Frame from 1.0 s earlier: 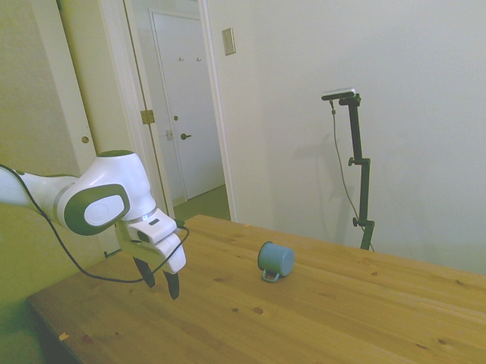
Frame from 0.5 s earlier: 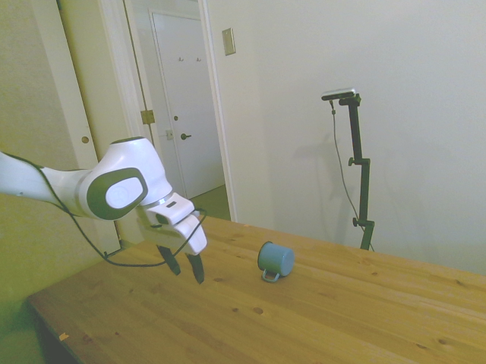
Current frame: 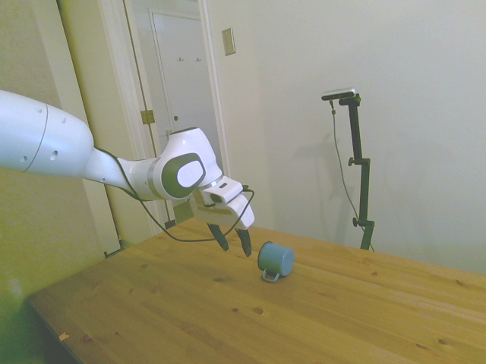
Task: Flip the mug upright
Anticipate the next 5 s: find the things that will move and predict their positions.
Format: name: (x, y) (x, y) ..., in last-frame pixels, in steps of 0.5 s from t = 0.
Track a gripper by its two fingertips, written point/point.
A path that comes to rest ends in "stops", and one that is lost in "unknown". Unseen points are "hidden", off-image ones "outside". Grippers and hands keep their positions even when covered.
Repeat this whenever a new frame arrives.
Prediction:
blue enamel mug: (275, 261) (275, 261) (275, 261) (275, 261) (275, 261) (275, 261) (275, 260) (276, 260) (271, 256) (258, 247) (244, 239)
gripper: (248, 253)/(228, 248) (264, 247)/(246, 245) (272, 247)/(257, 247) (280, 248)/(268, 252) (283, 246)/(275, 254) (286, 245)/(279, 254) (286, 245)/(280, 255) (286, 249)/(282, 255) (284, 250)/(283, 252) (282, 247)/(282, 247) (266, 236)/(266, 236)

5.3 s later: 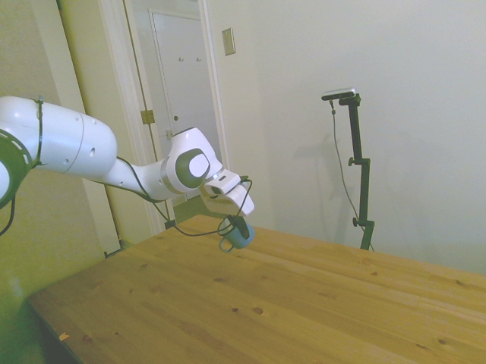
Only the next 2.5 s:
blue enamel mug: (236, 234) (221, 247) (215, 258) (213, 266) stops
gripper: (248, 235)/(248, 235) (230, 253)/(230, 253) (225, 266)/(225, 266) (223, 274)/(223, 274) (223, 275)/(222, 274) (226, 259)/(218, 254)

